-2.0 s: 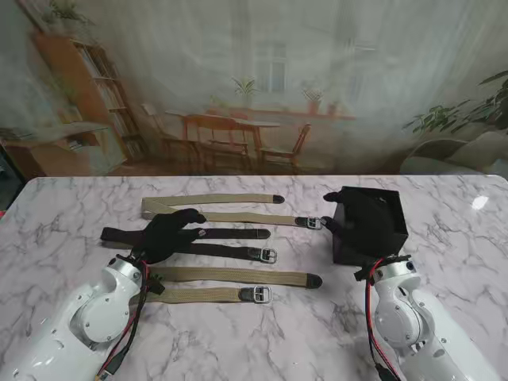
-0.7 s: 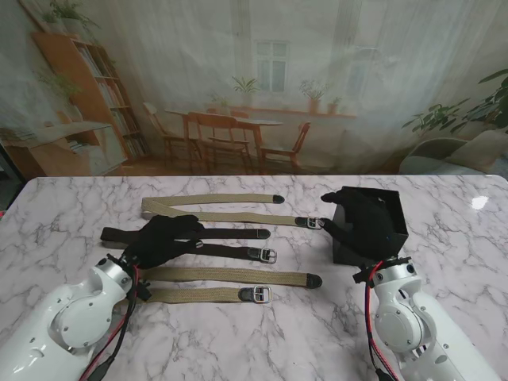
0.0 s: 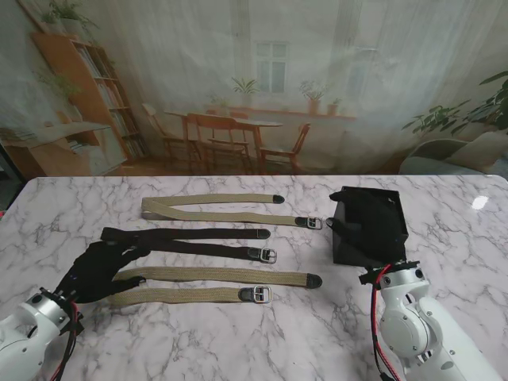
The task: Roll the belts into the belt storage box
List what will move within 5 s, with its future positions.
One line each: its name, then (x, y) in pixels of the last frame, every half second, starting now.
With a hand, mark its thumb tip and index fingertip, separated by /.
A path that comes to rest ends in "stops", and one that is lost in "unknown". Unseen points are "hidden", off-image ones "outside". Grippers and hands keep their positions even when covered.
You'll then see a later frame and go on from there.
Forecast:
tan woven belt: (214, 284) (214, 284) (214, 284) (214, 282) (221, 284) (232, 281) (243, 278) (251, 276) (260, 278) (257, 275) (252, 275)
left hand: (144, 280)/(150, 250) (126, 314)/(136, 267) (121, 306)/(134, 275) (122, 301)/(129, 283) (134, 299)/(141, 282) (158, 286)/(164, 269) (183, 272)/(189, 256) (201, 264)/(208, 249) (220, 255)/(225, 240) (197, 258)/(204, 241) (179, 268)/(195, 250)
right hand: (327, 221)/(329, 196) (323, 222)/(325, 198) (321, 223)/(322, 198) (321, 223)/(322, 198) (323, 224)/(325, 199) (297, 250)/(299, 219) (270, 277)/(271, 239) (248, 294)/(253, 253) (237, 299)/(247, 256) (263, 278)/(264, 266) (272, 278)/(272, 268)

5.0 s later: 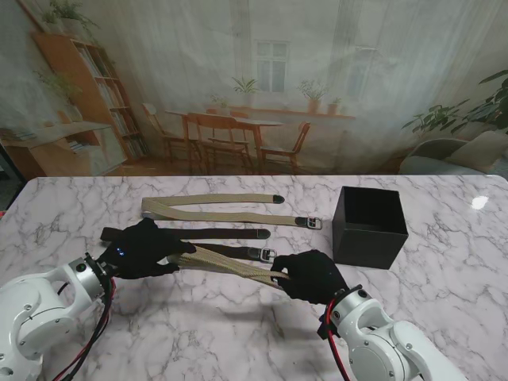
tan woven belt: (252, 275) (262, 308) (265, 306) (267, 301) (268, 298) (254, 287) (229, 288) (220, 293) (211, 298) (208, 301) (208, 302)
left hand: (179, 268)/(195, 250) (190, 290)/(203, 247) (202, 306)/(231, 270) (195, 310)/(220, 287) (187, 308)/(209, 298) (164, 302)/(175, 288) (134, 310)/(141, 293) (126, 308)/(134, 285) (117, 306)/(127, 277) (123, 294)/(133, 262) (141, 274)/(149, 241)
right hand: (272, 278)/(272, 268) (284, 283)/(278, 272) (291, 279)/(284, 268) (297, 276)/(291, 266) (304, 275)/(296, 265) (309, 277)/(303, 267) (307, 290)/(306, 280) (308, 298)/(307, 286) (309, 306)/(307, 293) (308, 310)/(306, 296) (306, 312)/(305, 298)

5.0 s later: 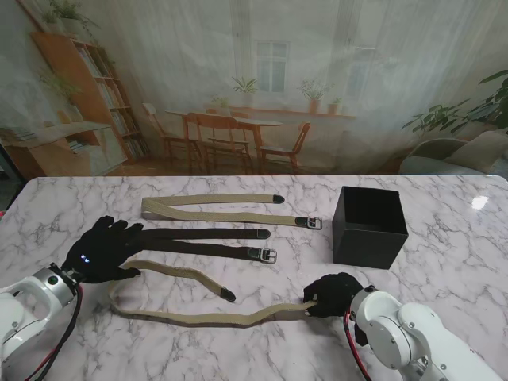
left hand: (141, 274)/(149, 241) (161, 266)/(165, 236) (169, 264)/(173, 235) (179, 262)/(183, 234) (179, 265)/(184, 237) (179, 267)/(184, 238) (179, 267)/(184, 239) (179, 269)/(184, 241) (178, 270)/(184, 243) (180, 282)/(188, 253) (183, 302)/(195, 269)
right hand: (306, 312)/(305, 298) (311, 314)/(308, 300) (308, 326)/(309, 310) (311, 327)/(309, 304) (315, 342)/(310, 307) (318, 337)/(310, 308) (324, 332)/(310, 309) (323, 343)/(310, 304) (324, 332)/(309, 302) (323, 324)/(310, 303) (321, 327)/(313, 304)

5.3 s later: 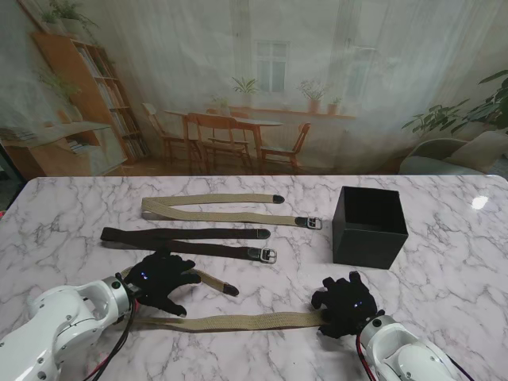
left hand: (185, 314)/(200, 279) (181, 323)/(201, 289) (179, 329)/(202, 300) (182, 319)/(202, 305) (185, 319)/(192, 308) (185, 318)/(192, 307) (184, 317)/(191, 306) (184, 316)/(191, 305) (185, 316)/(191, 302) (185, 316)/(191, 300) (183, 310)/(189, 292)
right hand: (320, 329)/(314, 305) (321, 328)/(315, 305) (321, 327)/(315, 305) (319, 328)/(314, 304) (311, 336)/(307, 299) (314, 329)/(309, 302) (318, 321)/(312, 306) (320, 317)/(312, 304) (320, 316)/(309, 292) (319, 315)/(306, 280) (317, 316)/(309, 279)

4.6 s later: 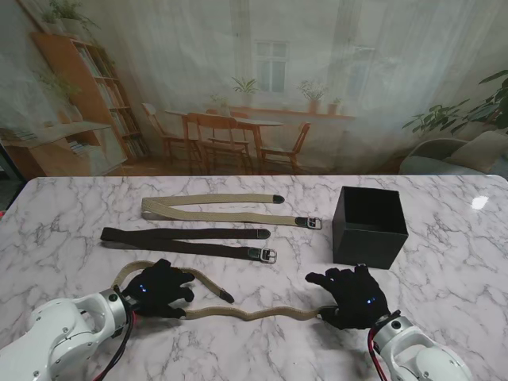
tan woven belt: (214, 298) (214, 298) (214, 298) (215, 296) (215, 295) (216, 295) (217, 295) (220, 292) (221, 290) stops
left hand: (185, 316)/(191, 299) (182, 308)/(188, 290) (179, 301)/(185, 282) (179, 302)/(185, 284) (180, 302)/(185, 284) (181, 302)/(186, 285) stops
right hand: (319, 315)/(306, 278) (316, 316)/(310, 280) (313, 317)/(314, 282) (314, 314)/(322, 286) (317, 313)/(321, 297) (320, 315)/(314, 313) (327, 321)/(318, 320) (318, 323)/(321, 314) (312, 316)/(314, 304) (314, 313)/(310, 302) (316, 318)/(312, 306)

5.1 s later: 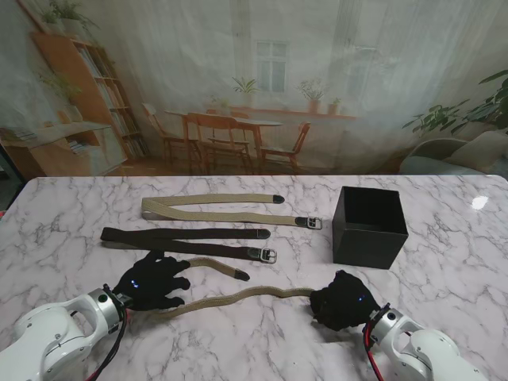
tan woven belt: (222, 289) (227, 288) (232, 288) (234, 287) (236, 288) (237, 289) (237, 288) (238, 287) (240, 287) stops
left hand: (184, 303)/(189, 286) (187, 289)/(193, 271) (189, 274)/(197, 255) (192, 272)/(199, 250) (191, 274)/(196, 254) stops
right hand: (317, 318)/(313, 307) (320, 319)/(312, 308) (324, 319)/(312, 308) (325, 319)/(313, 309) (318, 313)/(309, 299) (312, 310)/(298, 295) (308, 315)/(298, 300) (308, 319)/(306, 305) stops

